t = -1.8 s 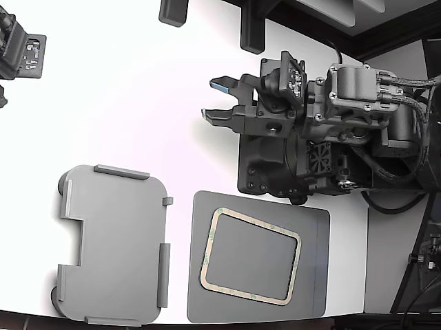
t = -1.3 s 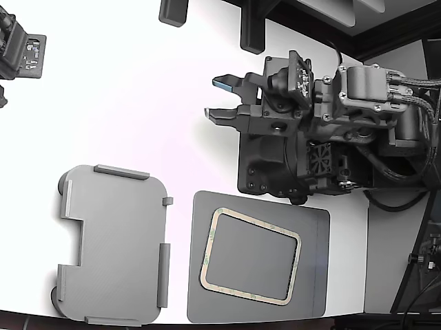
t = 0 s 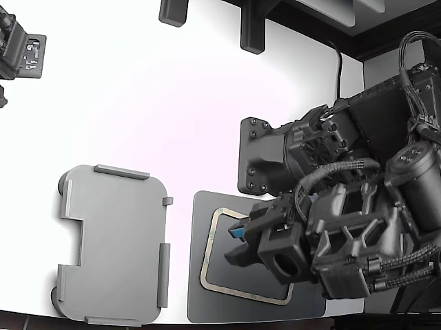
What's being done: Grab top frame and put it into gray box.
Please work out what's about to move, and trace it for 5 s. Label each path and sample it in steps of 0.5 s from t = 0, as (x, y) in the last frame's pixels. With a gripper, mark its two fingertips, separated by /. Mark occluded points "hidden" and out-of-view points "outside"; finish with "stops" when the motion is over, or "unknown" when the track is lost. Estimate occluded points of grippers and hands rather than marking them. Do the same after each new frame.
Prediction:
beige rectangular frame: (251, 257) (251, 257) (251, 257) (251, 257) (251, 257) (251, 257) (251, 257) (251, 257) (254, 258) (259, 272) (247, 292)
black robot gripper: (229, 231)/(226, 257) (255, 268)/(255, 293) (275, 295)/(276, 320) (273, 288)/(269, 313) (271, 290)/(267, 313) (268, 291)/(265, 312) (266, 292)/(262, 310) (263, 293)/(260, 308) (264, 297)/(262, 309) (260, 305)/(258, 311) (234, 296)/(231, 289)

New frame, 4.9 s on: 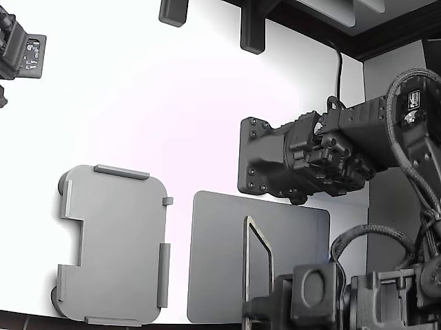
beige rectangular frame: (258, 297) (193, 281) (122, 270) (112, 249) (118, 246) (119, 246) (118, 247) (118, 247) stops
black robot gripper: (245, 313)/(243, 308) (194, 255)/(191, 252) (148, 216)/(144, 221) (154, 217)/(152, 223) (160, 217)/(156, 223) (161, 219)/(158, 224) (160, 220)/(157, 225) (160, 218)/(156, 224) (159, 216)/(155, 221) (158, 215)/(155, 221) (157, 212)/(153, 219)

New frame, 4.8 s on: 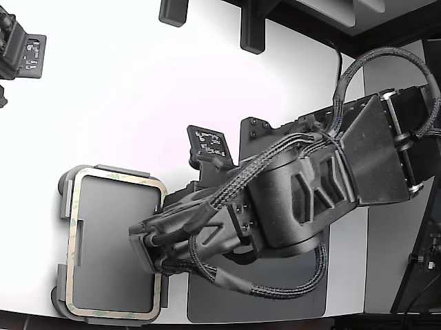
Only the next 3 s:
black robot gripper: (158, 214)/(155, 220) (157, 208)/(151, 218) (156, 202)/(147, 216) (160, 146)/(142, 160) (180, 75)/(162, 96) (204, 69)/(195, 99) (211, 82)/(203, 112)

